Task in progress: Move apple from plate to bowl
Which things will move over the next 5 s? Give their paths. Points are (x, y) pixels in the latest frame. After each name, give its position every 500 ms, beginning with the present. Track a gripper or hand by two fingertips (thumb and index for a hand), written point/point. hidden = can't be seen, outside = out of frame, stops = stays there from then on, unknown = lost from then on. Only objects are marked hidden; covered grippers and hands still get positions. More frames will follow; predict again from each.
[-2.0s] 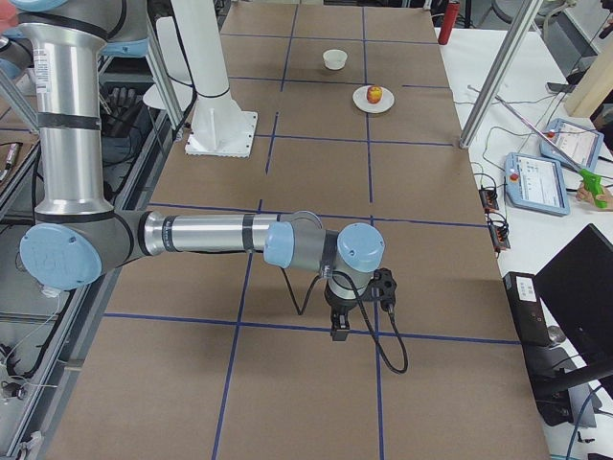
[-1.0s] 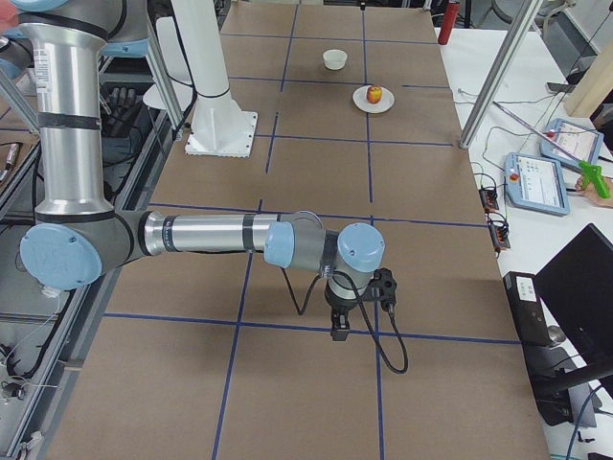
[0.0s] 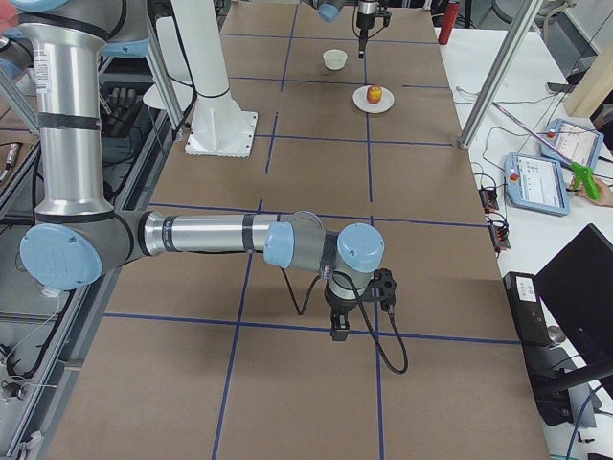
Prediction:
red-yellow apple: (374, 94) (374, 94) (374, 94) (374, 94) (374, 94) (376, 86) (378, 75) (366, 61) (348, 46) (339, 43) (336, 50)
right gripper: (361, 58)/(361, 54) (366, 73)/(366, 67) (371, 83)/(371, 78) (376, 94)/(376, 88) (374, 99)/(374, 92) (374, 92)/(374, 85) (376, 80)/(376, 73) (364, 66)/(364, 60) (344, 52)/(345, 46) (335, 49)/(336, 43) (332, 56)/(333, 50)
human hand: (587, 180)/(576, 192) (588, 184)/(578, 196) (590, 189)/(582, 201) (592, 194)/(586, 207) (589, 203)/(581, 214) outside outside outside outside (602, 213)/(600, 222) (602, 213)/(600, 223)

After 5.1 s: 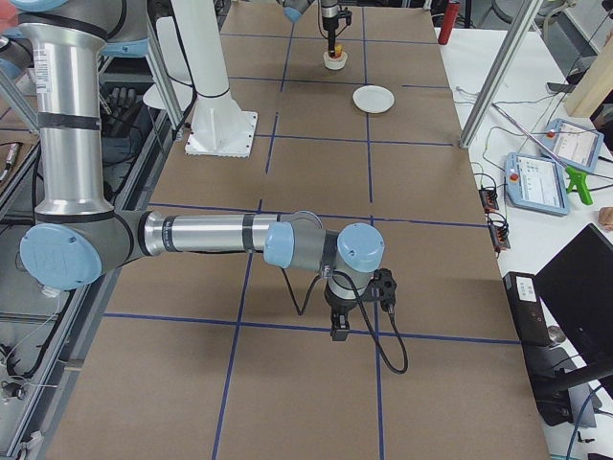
right gripper: (331, 57)/(332, 51) (331, 58)/(331, 53) (330, 60)/(330, 55) (336, 46)/(336, 40) (342, 31)/(342, 26) (351, 11)/(351, 7) outside outside outside outside outside

